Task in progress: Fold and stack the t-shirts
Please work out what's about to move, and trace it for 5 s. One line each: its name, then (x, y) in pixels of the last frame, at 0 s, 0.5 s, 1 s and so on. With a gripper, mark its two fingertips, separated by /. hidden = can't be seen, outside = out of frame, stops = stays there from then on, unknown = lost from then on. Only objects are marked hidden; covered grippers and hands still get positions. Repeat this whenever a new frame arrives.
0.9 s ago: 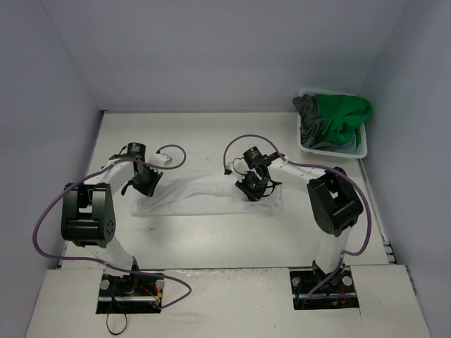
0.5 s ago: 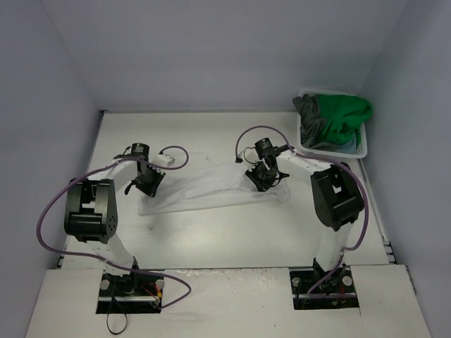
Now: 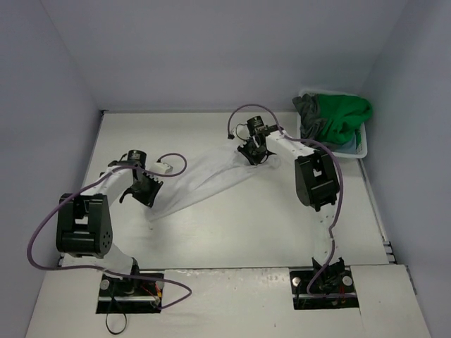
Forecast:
white t-shirt: (207, 180) (198, 177) (198, 177) (198, 177) (198, 177) (198, 177) (204, 180) (213, 185) (217, 186) (221, 183) (225, 181)
robot's left gripper: (148, 204)/(151, 205) (148, 207)/(151, 209) (156, 180)/(158, 181) (163, 181)/(164, 182) (163, 184)/(164, 185) (164, 194)/(166, 195) (176, 201)/(177, 202) (193, 221)/(194, 222) (205, 233)/(205, 235) (213, 224)/(214, 225) (208, 197)/(208, 199)
robot's right gripper: (252, 165)/(253, 164) (245, 152)/(249, 147) (251, 140)/(259, 134) (231, 157)/(232, 156) (220, 159)/(221, 159) (217, 165)/(217, 164) (219, 173)/(220, 172) (220, 174)/(221, 173) (218, 177)/(221, 172) (227, 174)/(231, 169) (237, 167)/(243, 161)

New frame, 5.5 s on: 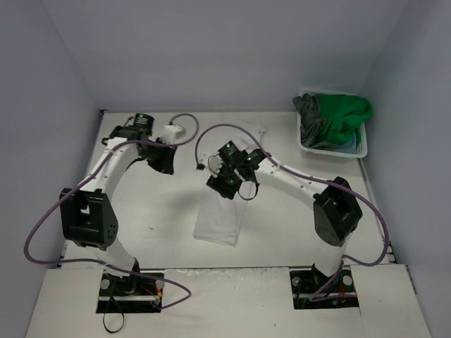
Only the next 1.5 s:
robot's left gripper: (172, 173)/(174, 174) (114, 163)/(118, 162) (120, 173)/(124, 172) (123, 175)/(127, 174)
robot's right gripper: (224, 195)/(228, 185) (225, 228)/(226, 212) (222, 239)/(222, 219) (219, 244)/(218, 225)

